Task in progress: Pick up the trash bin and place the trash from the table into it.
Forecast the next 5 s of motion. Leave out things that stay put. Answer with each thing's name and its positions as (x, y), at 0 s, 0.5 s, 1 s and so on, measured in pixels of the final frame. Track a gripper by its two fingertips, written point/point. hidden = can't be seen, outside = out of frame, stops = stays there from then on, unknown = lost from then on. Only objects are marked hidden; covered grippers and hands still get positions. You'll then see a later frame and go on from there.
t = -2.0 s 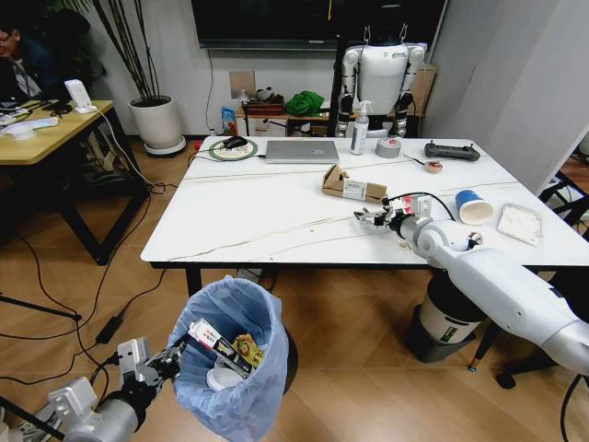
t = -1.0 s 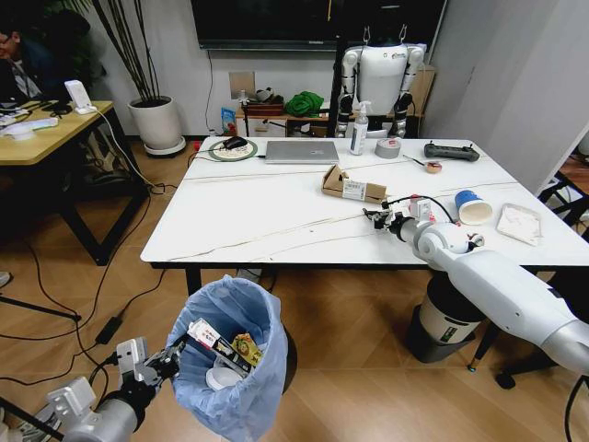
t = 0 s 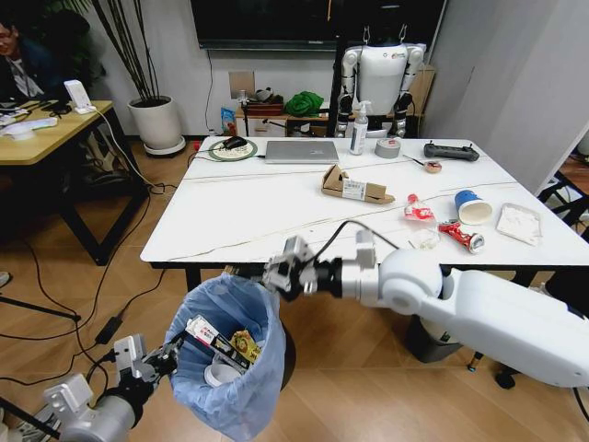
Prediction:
trash bin with blue liner: (231, 354) (230, 352) (231, 352) (231, 353) (230, 354) (227, 355) (227, 355) (227, 355) (229, 356) (251, 353) (254, 352)
brown cardboard box: (353, 187) (353, 187) (353, 187) (353, 187) (353, 187) (353, 187) (355, 187) (356, 186) (336, 166) (271, 163) (218, 223)
robot's left gripper: (184, 334)/(184, 334) (183, 332)/(183, 331) (183, 336)/(184, 336) (183, 335)/(183, 335) (185, 336)/(185, 336) (180, 337)/(181, 336) (180, 336)/(181, 336) (180, 337)/(180, 337) (181, 337)/(181, 337) (209, 327)/(209, 327) (212, 326)/(213, 326)
robot's right gripper: (238, 279)/(238, 279) (243, 299)/(243, 299) (252, 266)/(246, 287) (330, 176)/(310, 196) (370, 176)/(354, 195) (381, 179)/(366, 198) (380, 185)/(369, 197) (376, 192)/(373, 194) (358, 174)/(358, 174) (305, 166)/(305, 166) (266, 231)/(266, 231)

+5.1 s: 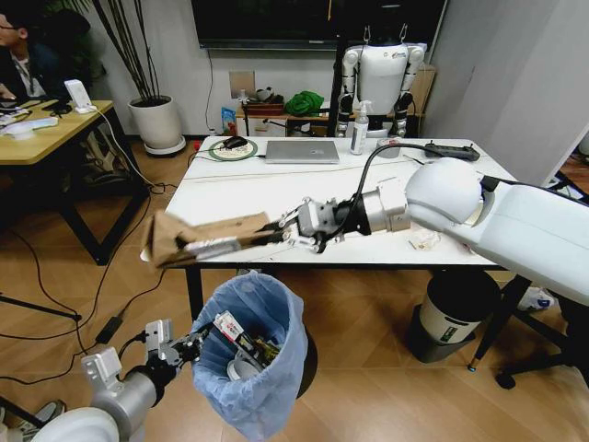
trash bin with blue liner: (254, 353) (247, 348) (239, 343) (235, 343) (232, 348) (229, 352) (226, 356) (222, 360) (220, 362) stops
brown cardboard box: (208, 239) (192, 255) (176, 272) (167, 282) (164, 287) (160, 292) (153, 294) (146, 296) (155, 305) (187, 325) (220, 344)
robot's left gripper: (210, 326)/(210, 326) (197, 323)/(197, 323) (191, 320)/(191, 320) (191, 319)/(191, 318) (190, 325)/(190, 325) (180, 331)/(180, 331) (174, 336)/(174, 336) (174, 337)/(174, 337) (173, 338)/(174, 338) (174, 340)/(174, 340) (169, 348)/(170, 348)
robot's right gripper: (257, 242)/(257, 242) (227, 285)/(227, 285) (232, 273)/(232, 273) (227, 291)/(227, 292) (227, 295)/(227, 295) (216, 308)/(216, 308) (204, 310)/(204, 310) (207, 310)/(206, 310) (207, 311)/(207, 311) (213, 308)/(212, 320) (217, 288)/(214, 332)

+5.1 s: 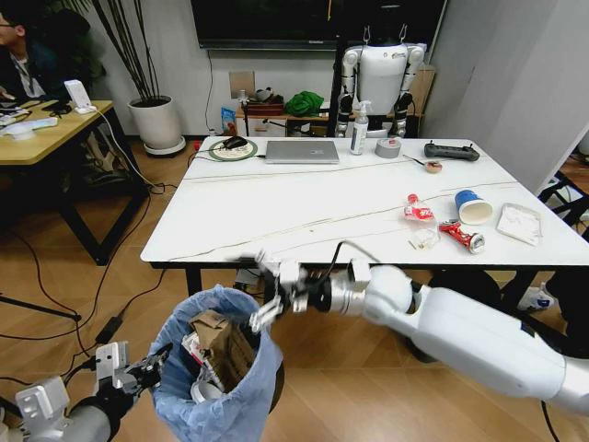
trash bin with blue liner: (218, 366) (223, 358) (227, 351) (227, 351) (227, 352) (226, 351) stops
brown cardboard box: (226, 348) (230, 340) (234, 332) (233, 333) (232, 333) (231, 332) stops
clear plastic cola bottle: (421, 222) (421, 222) (421, 222) (420, 222) (420, 221) (421, 221) (422, 221) (424, 220) (422, 220) (396, 209) (358, 194)
robot's left gripper: (169, 348)/(169, 348) (177, 334)/(177, 334) (179, 327)/(179, 327) (178, 329)/(178, 329) (178, 330)/(178, 330) (178, 328)/(178, 328) (178, 328)/(178, 328) (178, 327)/(178, 327) (177, 327)/(177, 327) (178, 328)/(178, 328) (180, 324)/(180, 324)
robot's right gripper: (221, 278)/(216, 325) (330, 181)/(306, 205) (420, 170)/(388, 186) (414, 190)/(386, 208) (430, 199)/(402, 216) (440, 202)/(411, 219) (439, 204)/(412, 220) (431, 209)/(418, 216) (423, 214)/(423, 214) (390, 200)/(389, 200) (354, 187)/(354, 187)

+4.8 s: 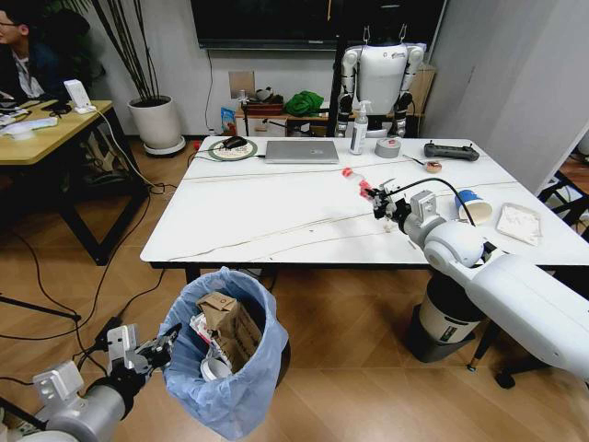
clear plastic cola bottle: (372, 197) (319, 191) (240, 201) (180, 232) (148, 260) (145, 276) (161, 283) (175, 291) (181, 308) (188, 324) (190, 333)
robot's right gripper: (367, 191)/(367, 191) (317, 182)/(317, 182) (233, 194)/(233, 194) (180, 234)/(180, 234) (157, 260)/(157, 260) (147, 278)/(147, 279) (181, 280)/(181, 281) (182, 290)/(182, 290) (185, 292)/(180, 312) (236, 190)/(217, 222) (368, 165)/(341, 178)

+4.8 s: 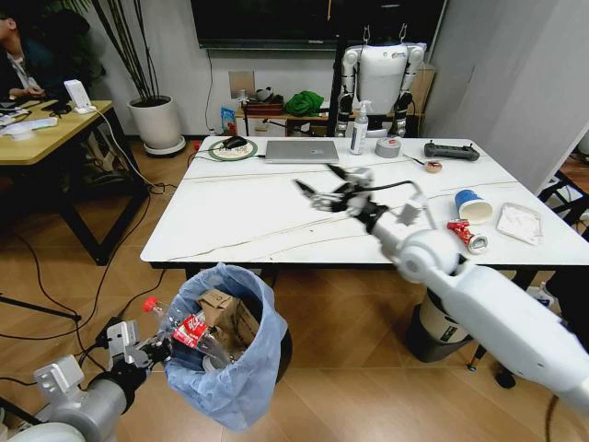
crushed red soda can: (467, 237) (467, 237) (467, 237) (464, 237) (456, 237) (444, 237) (432, 237) (420, 237) (408, 237) (402, 237) (402, 237)
robot's right gripper: (328, 166)/(302, 181) (420, 178)/(391, 190) (488, 237)/(454, 249) (491, 258)/(456, 268) (495, 258)/(461, 268) (493, 256)/(459, 266) (494, 256)/(460, 265) (493, 257)/(460, 266) (492, 258)/(459, 267) (456, 244)/(426, 250) (431, 235)/(405, 239)

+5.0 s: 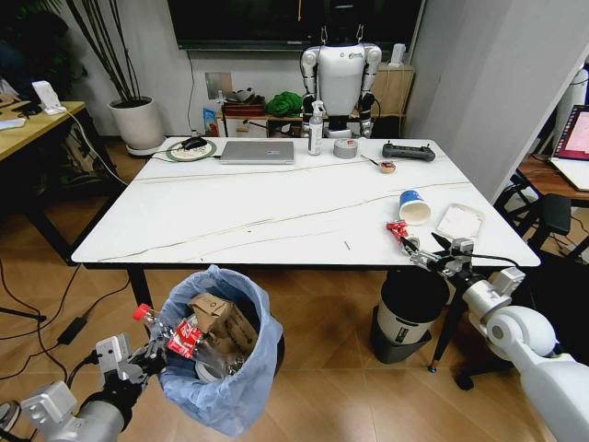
trash bin with blue liner: (221, 348) (220, 347) (220, 347) (220, 347) (227, 346) (235, 344) (239, 344) (244, 348) (250, 348) stops
brown cardboard box: (225, 328) (223, 327) (223, 327) (223, 327) (230, 326) (237, 325) (242, 324) (246, 327) (252, 327) stops
clear plastic cola bottle: (185, 341) (184, 341) (184, 341) (184, 341) (192, 338) (199, 335) (204, 334) (209, 336) (216, 333) stops
crushed red soda can: (402, 237) (402, 237) (402, 237) (402, 237) (395, 224) (388, 211) (340, 226) (283, 255) (250, 278) (244, 292) (254, 299)
robot's left gripper: (170, 329)/(170, 329) (169, 330)/(169, 330) (168, 330)/(168, 330) (168, 330)/(169, 330) (171, 330)/(171, 330) (184, 325)/(184, 325) (192, 323)/(192, 323) (195, 326)/(195, 326) (207, 322)/(207, 322) stops
robot's right gripper: (431, 235)/(405, 239) (425, 239)/(400, 243) (418, 240)/(393, 244) (413, 238)/(396, 241) (409, 236)/(397, 238) (401, 221)/(390, 226) (346, 216)/(339, 231) (300, 269)/(295, 291) (255, 279)/(251, 303) (258, 287)/(255, 312) (265, 301)/(262, 326)

